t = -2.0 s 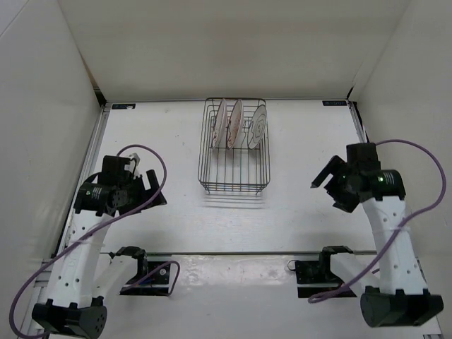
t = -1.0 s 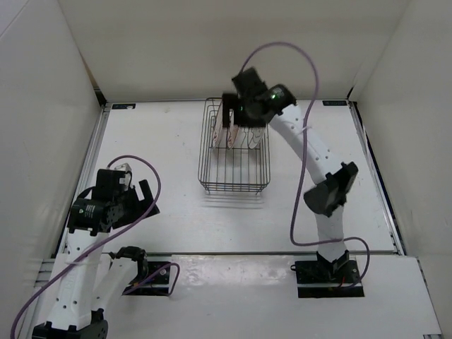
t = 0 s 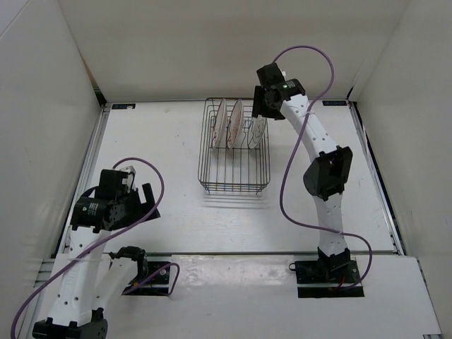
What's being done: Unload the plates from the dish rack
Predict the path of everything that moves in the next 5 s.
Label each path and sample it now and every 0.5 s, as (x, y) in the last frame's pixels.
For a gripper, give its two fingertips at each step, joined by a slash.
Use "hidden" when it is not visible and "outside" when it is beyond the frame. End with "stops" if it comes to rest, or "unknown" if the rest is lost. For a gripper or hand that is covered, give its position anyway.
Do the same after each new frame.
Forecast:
white plate with dark rim: (257, 126) (257, 126) (267, 127) (304, 139) (317, 138) (310, 149) (309, 153) stops
robot's left gripper: (133, 222)/(158, 215) (133, 224)/(159, 217) (133, 226)/(159, 220) (134, 228)/(159, 221) (135, 228)/(160, 223) (134, 230)/(159, 224) (135, 233)/(160, 228) (136, 233)/(161, 228) (134, 201)/(160, 198) (135, 212)/(161, 209) (132, 215)/(158, 212)
robot's right gripper: (258, 117)/(274, 119) (266, 120)/(267, 120) (270, 112)/(270, 112) (313, 126)/(313, 126) (332, 143)/(332, 143) (322, 149)/(328, 158) (320, 161)/(331, 173) (347, 110)/(362, 121) (347, 167)/(363, 177) (263, 117)/(279, 118) (246, 112)/(261, 113)

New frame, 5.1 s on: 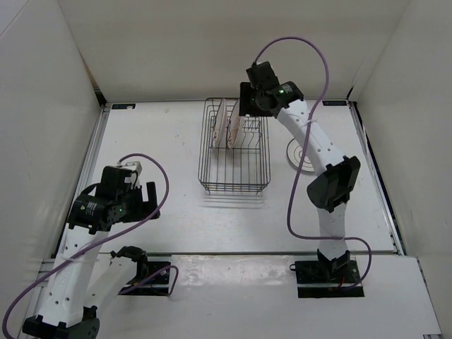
orange sunburst plate: (235, 124) (235, 124) (235, 125) (241, 113) (267, 97) (298, 95) (195, 137) (188, 137) (192, 137) (189, 144) (117, 120)
robot's left gripper: (132, 215)/(158, 212) (132, 218)/(159, 217) (131, 218)/(158, 217) (131, 218)/(157, 217) (131, 208)/(158, 206) (146, 144)/(172, 140) (123, 143)/(151, 137) (156, 166)/(178, 157) (172, 149)/(173, 149) (171, 157)/(171, 157) (107, 131)/(107, 131)
robot's right gripper: (243, 113)/(258, 113) (237, 123)/(249, 122) (244, 115)/(245, 115) (246, 110)/(246, 110) (307, 76)/(307, 76) (332, 87)/(332, 87) (209, 125)/(209, 125) (195, 127)/(195, 127) (212, 120)/(213, 120) (211, 139)/(216, 141) (228, 147)/(244, 151)

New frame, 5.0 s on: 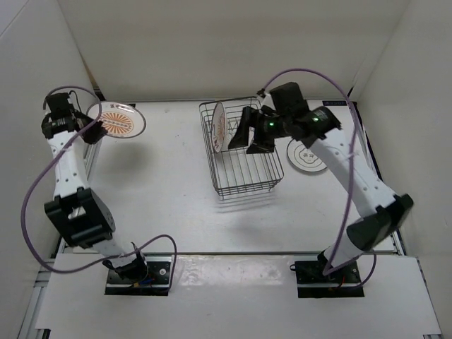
orange sunburst plate: (117, 120) (147, 142) (159, 157) (159, 163) stops
orange sunburst plate: (219, 127) (219, 127) (219, 127) (219, 127) (219, 127) (219, 127) (219, 127) (220, 117) (221, 97) (213, 88) (194, 95)
robot's left gripper: (107, 131)/(107, 131) (135, 153)/(135, 153) (146, 167)/(146, 167) (137, 190)/(147, 175) (121, 163)/(132, 143) (132, 181)/(152, 164) (123, 206)/(147, 193) (117, 189)/(143, 180) (119, 191)/(145, 182) (134, 180)/(157, 169) (160, 114)/(164, 95)
robot's right gripper: (228, 147)/(244, 151) (244, 158)/(260, 162) (262, 165)/(279, 169) (265, 163)/(284, 167) (263, 140)/(284, 139) (214, 120)/(229, 117) (220, 127)/(233, 125) (228, 124)/(229, 124) (229, 109)/(230, 109) (265, 80)/(267, 80) (206, 101)/(206, 102)

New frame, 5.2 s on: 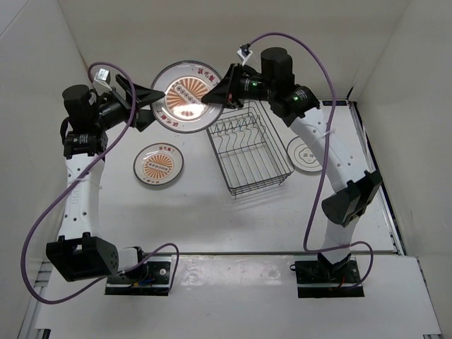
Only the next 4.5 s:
orange sunburst plate: (187, 97) (177, 102) (169, 115) (160, 138) (153, 158) (155, 165) (157, 164) stops
robot's left gripper: (161, 112)/(164, 94) (163, 113)/(163, 112) (151, 108)/(152, 107) (141, 146)/(143, 145) (136, 160)/(144, 153) (136, 174)/(152, 158) (127, 175)/(144, 160) (120, 147)/(137, 131) (133, 167)/(152, 149) (140, 178)/(160, 163)
robot's right gripper: (202, 100)/(202, 100) (190, 107)/(194, 112) (219, 101)/(231, 110) (253, 115)/(268, 120) (263, 123)/(278, 126) (270, 129)/(270, 129) (269, 134)/(269, 134) (271, 139)/(271, 139) (367, 123)/(367, 123) (353, 132)/(356, 134)

